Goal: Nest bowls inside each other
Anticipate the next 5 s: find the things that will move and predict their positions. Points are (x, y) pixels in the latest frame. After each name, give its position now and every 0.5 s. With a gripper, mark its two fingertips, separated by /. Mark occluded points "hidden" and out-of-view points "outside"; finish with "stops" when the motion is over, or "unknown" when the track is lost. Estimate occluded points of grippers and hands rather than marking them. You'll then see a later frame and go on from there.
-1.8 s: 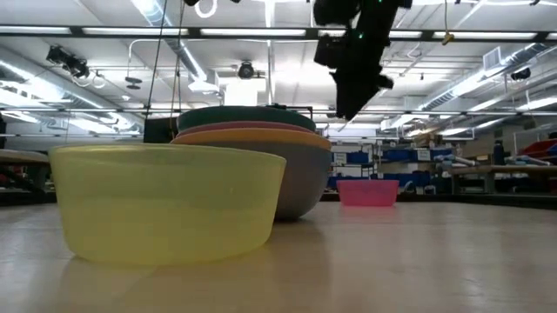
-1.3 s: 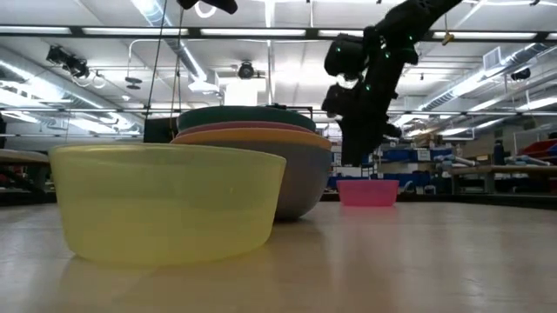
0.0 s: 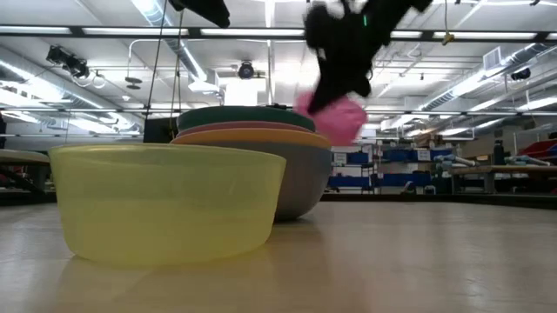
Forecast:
pink translucent bowl: (331, 118) (290, 86) (261, 83) (249, 123) stops
yellow translucent bowl: (167, 203) (167, 203) (167, 203) (167, 203) (167, 203) (167, 203) (167, 203) (167, 203) (143, 196) (103, 186) (133, 72)
robot's left gripper: (227, 25)/(227, 18) outside outside outside (189, 21)/(183, 10) (167, 64)/(173, 44) (141, 115)/(149, 98) (132, 165)/(140, 155) (145, 190)/(153, 181) (138, 209)/(138, 209) (146, 127)/(146, 127)
robot's right gripper: (312, 117)/(312, 117) (267, 27)/(267, 27) (240, 55)/(241, 59) (234, 43)/(239, 60) (292, 51)/(297, 58) (362, 27)/(366, 33) (361, 39)/(365, 44) (359, 39)/(364, 44) stops

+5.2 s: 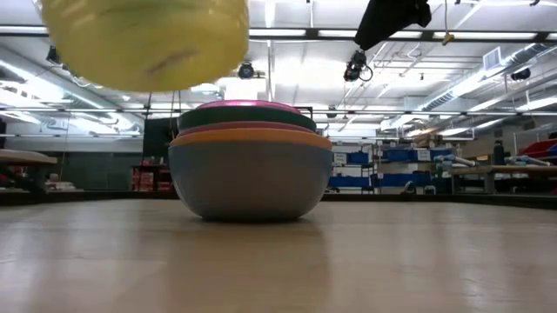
yellow translucent bowl: (144, 26) (230, 51) (248, 93) (248, 113) stops
robot's left gripper: (162, 77)/(162, 77) (231, 87)/(231, 87) (230, 105)/(234, 101) (238, 92)/(247, 79) outside outside outside (149, 16)/(147, 3) (153, 57)/(150, 46) (154, 66)/(152, 57) (155, 97)/(154, 92)
robot's right gripper: (357, 43)/(362, 47) (357, 43)/(362, 47) (359, 44)/(364, 49) (361, 41)/(363, 45) outside outside outside outside (460, 2)/(453, 13) (440, 41)/(436, 49) (435, 89)/(429, 93)

